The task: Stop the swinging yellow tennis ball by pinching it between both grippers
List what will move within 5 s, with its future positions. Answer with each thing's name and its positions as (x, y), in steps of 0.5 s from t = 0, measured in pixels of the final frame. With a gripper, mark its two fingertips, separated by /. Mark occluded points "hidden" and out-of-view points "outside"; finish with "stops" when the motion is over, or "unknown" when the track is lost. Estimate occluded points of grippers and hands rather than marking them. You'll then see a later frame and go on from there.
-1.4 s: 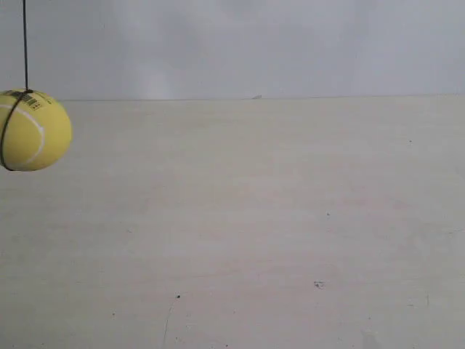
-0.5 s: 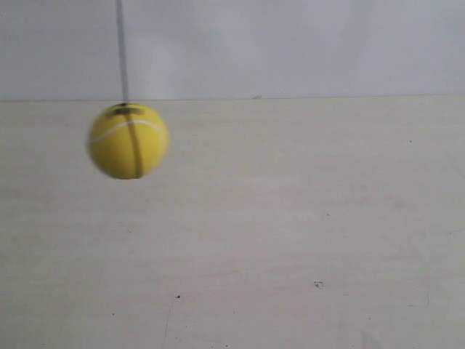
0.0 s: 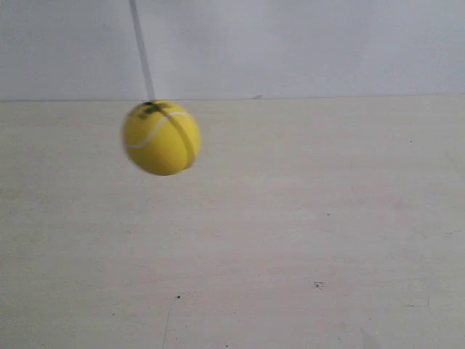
yellow tennis ball: (161, 137) (194, 129) (228, 121) (261, 113) (245, 134) (211, 153) (105, 161) (143, 156) (179, 166) (180, 165) (183, 176)
robot's left gripper: outside outside (47, 137)/(50, 139) (106, 171)/(108, 173) (142, 196)/(143, 198) (153, 205)/(154, 209) (166, 210)/(168, 214) (153, 187)/(154, 191) (152, 185)/(154, 190) (152, 185)/(154, 190) (150, 180)/(152, 184)
robot's right gripper: outside outside (382, 142)/(382, 142) (317, 170)/(317, 170) (263, 214)/(263, 214) (251, 215)/(251, 215) (227, 166)/(227, 166) (219, 181)/(219, 181) stops

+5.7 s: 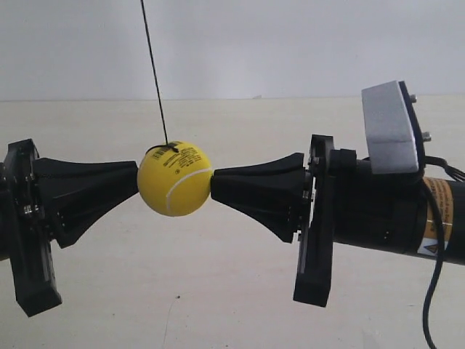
yellow tennis ball: (175, 179) (174, 180) (174, 180) (174, 180) (170, 213) (189, 257) (169, 281) (173, 278) (177, 257) (168, 248) (162, 239)
robot's left gripper: (148, 174)/(149, 178) (147, 174)/(149, 177) (147, 174)/(149, 177) (147, 174)/(149, 178) (116, 168)/(119, 170) (134, 177)/(136, 179) (161, 226)/(161, 231) (161, 232)/(162, 237) (150, 216)/(150, 221) (122, 204)/(123, 209) (116, 251)/(117, 257)
robot's right gripper: (204, 185)/(204, 185) (202, 186)/(202, 186) (202, 186)/(202, 186) (202, 186)/(202, 186) (227, 180)/(227, 180) (230, 176)/(230, 176) (219, 218)/(219, 218) (200, 276)/(200, 276) (200, 289)/(200, 289) (201, 289)/(201, 289) (201, 280)/(201, 280)

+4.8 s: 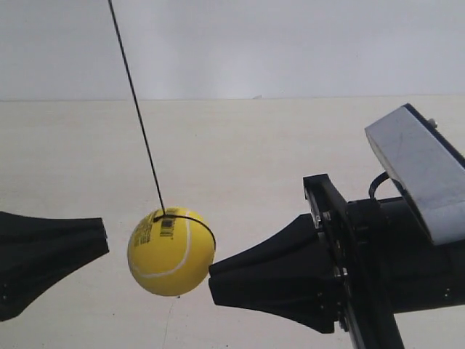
yellow tennis ball: (171, 252) (147, 220) (171, 244) (168, 233) (166, 230) (165, 230) (164, 245) (163, 248) (163, 248) (163, 246) (163, 237)
robot's left gripper: (113, 232)/(114, 237) (123, 261)/(123, 267) (121, 247)/(122, 253) (133, 244)/(133, 249) (133, 242)/(134, 247) (133, 242)/(134, 247) (132, 240)/(133, 245) (132, 238)/(133, 243) (132, 238)/(133, 243) (132, 238)/(133, 243) (131, 233)/(132, 238)
robot's right gripper: (201, 286)/(201, 286) (199, 256)/(199, 256) (198, 250)/(198, 250) (200, 250)/(200, 250) (182, 263)/(182, 263) (200, 218)/(200, 218) (191, 237)/(191, 237) (190, 238)/(190, 238) (190, 238)/(190, 238) (190, 238)/(190, 238) (193, 236)/(193, 236)

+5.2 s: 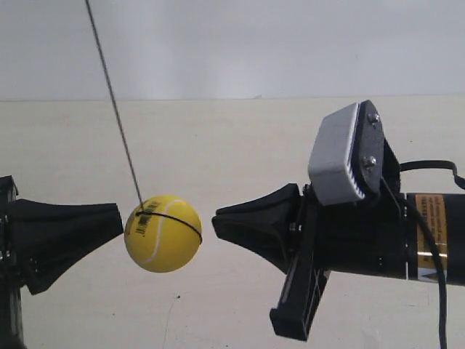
yellow tennis ball: (163, 233) (143, 260) (139, 270) (144, 264) (169, 266) (165, 265) (166, 263) (165, 262) (161, 262) (152, 262) (148, 258)
robot's left gripper: (126, 214)/(127, 218) (99, 194)/(102, 196) (111, 201)/(113, 204) (130, 230)/(131, 234) (131, 233)/(132, 237) (132, 239)/(133, 244) (132, 239)/(133, 244) (132, 239)/(133, 244) (132, 239)/(133, 244) (127, 225)/(129, 229) (114, 212)/(116, 215)
robot's right gripper: (208, 224)/(208, 224) (248, 209)/(248, 209) (205, 261)/(205, 261) (186, 281)/(186, 281) (178, 307)/(178, 307) (183, 298)/(183, 298) (183, 296)/(183, 296) (183, 295)/(183, 295) (183, 295)/(183, 295) (191, 285)/(191, 285) (216, 259)/(216, 259)

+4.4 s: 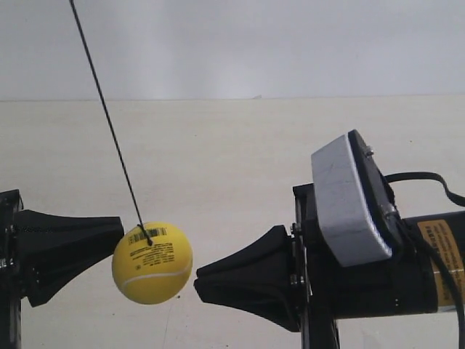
yellow tennis ball: (153, 263) (148, 259) (144, 255) (130, 253) (151, 258) (130, 254) (148, 261) (133, 269) (149, 277) (133, 275) (143, 282)
robot's left gripper: (128, 228)/(130, 231) (118, 215)/(120, 218) (87, 210)/(89, 211) (19, 192)/(22, 193) outside outside outside outside outside outside outside
robot's right gripper: (190, 286)/(190, 286) (208, 268)/(208, 268) (271, 231)/(271, 231) (317, 208)/(317, 208) (387, 129)/(387, 129) outside outside stops

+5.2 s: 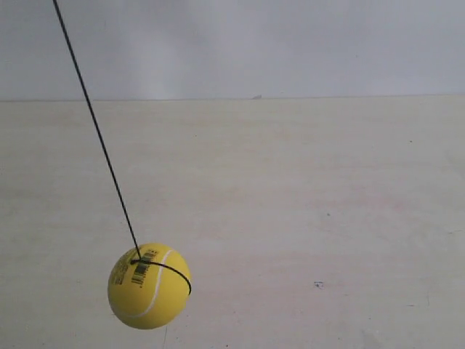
yellow tennis ball: (149, 286) (148, 278) (148, 271) (145, 264) (141, 258) (143, 253) (140, 264) (140, 264) (142, 266) (138, 270) (135, 275)

